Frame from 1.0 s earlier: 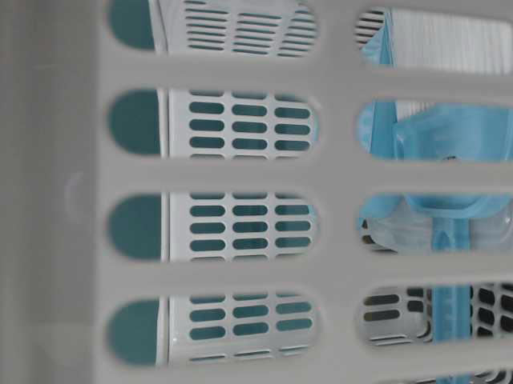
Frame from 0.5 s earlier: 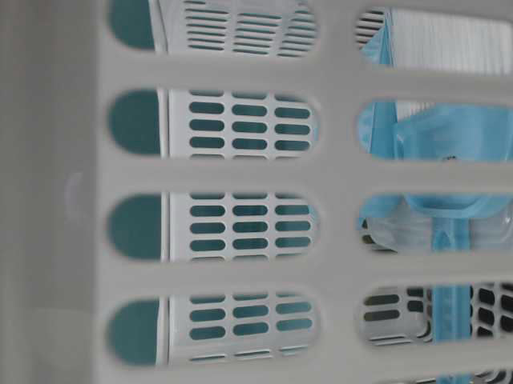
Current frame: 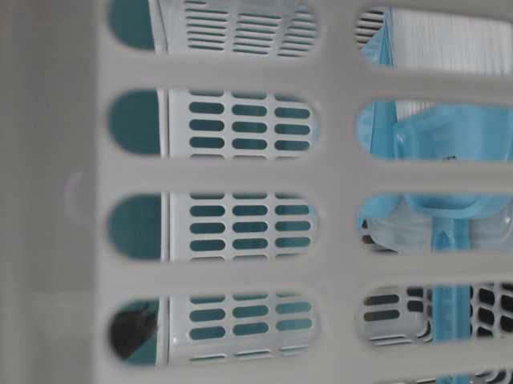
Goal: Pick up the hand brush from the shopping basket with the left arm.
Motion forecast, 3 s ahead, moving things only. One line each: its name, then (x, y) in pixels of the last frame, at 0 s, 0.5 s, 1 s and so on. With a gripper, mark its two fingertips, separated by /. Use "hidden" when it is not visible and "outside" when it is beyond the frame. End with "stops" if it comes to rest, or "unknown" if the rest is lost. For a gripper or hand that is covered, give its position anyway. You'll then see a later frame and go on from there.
blue hand brush with white bristles: (452, 174) (452, 174) (452, 174) (452, 174) (452, 174) (435, 166) hidden
left gripper: (147, 305)/(155, 314) (306, 300)/(303, 292) (464, 295)/(449, 271) (509, 321)/(506, 369) (503, 318)/(498, 358) (491, 310)/(487, 334) outside

